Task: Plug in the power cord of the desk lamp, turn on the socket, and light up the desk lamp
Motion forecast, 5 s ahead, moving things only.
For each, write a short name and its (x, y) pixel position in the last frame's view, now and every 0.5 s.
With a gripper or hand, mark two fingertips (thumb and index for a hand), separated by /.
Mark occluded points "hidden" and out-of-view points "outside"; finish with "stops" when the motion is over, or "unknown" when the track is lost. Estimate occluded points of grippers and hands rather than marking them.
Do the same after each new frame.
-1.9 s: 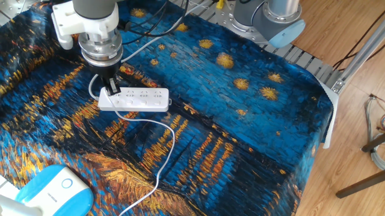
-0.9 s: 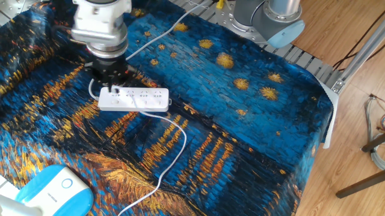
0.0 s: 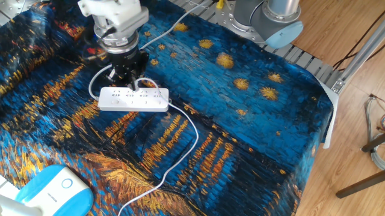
white lamp plug: (131, 88) (131, 88) (131, 88) (134, 88) (137, 88) (139, 87) (144, 87) (148, 87) (153, 88) (157, 88) (157, 89)
gripper: (136, 86)/(136, 86) (133, 87)/(133, 87) (133, 90)/(133, 90) (136, 89)/(136, 90) (138, 88)/(138, 88) (141, 87)/(141, 88) (147, 88)/(146, 88) (149, 89)/(149, 89) (155, 87)/(155, 87) (159, 88)/(159, 88) (159, 88)/(159, 88)

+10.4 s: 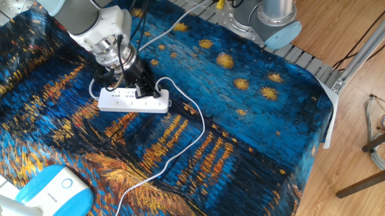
gripper: (155, 95)/(155, 95) (154, 96)/(154, 96) (152, 98)/(152, 98) (149, 89)/(148, 102) (151, 83)/(148, 100) (149, 84)/(146, 96) (141, 96)/(141, 96) (142, 98)/(142, 98) (146, 99)/(145, 100) (148, 103)/(147, 103) (152, 112)/(151, 112)

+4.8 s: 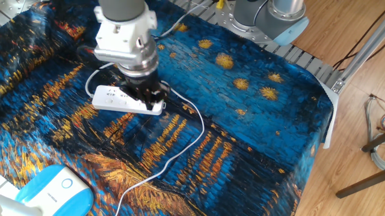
gripper: (152, 108)/(152, 108) (147, 113)/(147, 113) (145, 115)/(144, 114) (141, 111)/(141, 111) (143, 112)/(143, 112) (146, 109)/(146, 109) (149, 110)/(149, 109) (152, 109)/(152, 108) stops

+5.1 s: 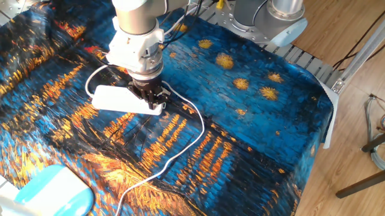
human hand: outside outside outside outside outside (18, 203)/(58, 181) (23, 204)/(67, 180) (25, 205)/(69, 178) outside outside outside
gripper: (152, 106)/(151, 106) (150, 106)/(150, 106) (149, 104)/(148, 104) (148, 102)/(147, 102) (144, 109)/(144, 108) (141, 111)/(141, 110) (140, 113)/(139, 113) (140, 117)/(140, 116) (138, 116)/(138, 116) (133, 107)/(132, 107) (134, 104)/(134, 104)

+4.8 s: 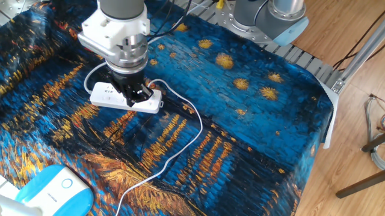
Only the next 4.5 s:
gripper: (132, 104)/(132, 104) (140, 105)/(140, 105) (141, 107)/(140, 107) (146, 103)/(146, 103) (148, 102)/(147, 102) (145, 105)/(145, 105) (145, 103)/(145, 103) (147, 102)/(146, 102) (150, 106)/(150, 106) (144, 100)/(144, 100)

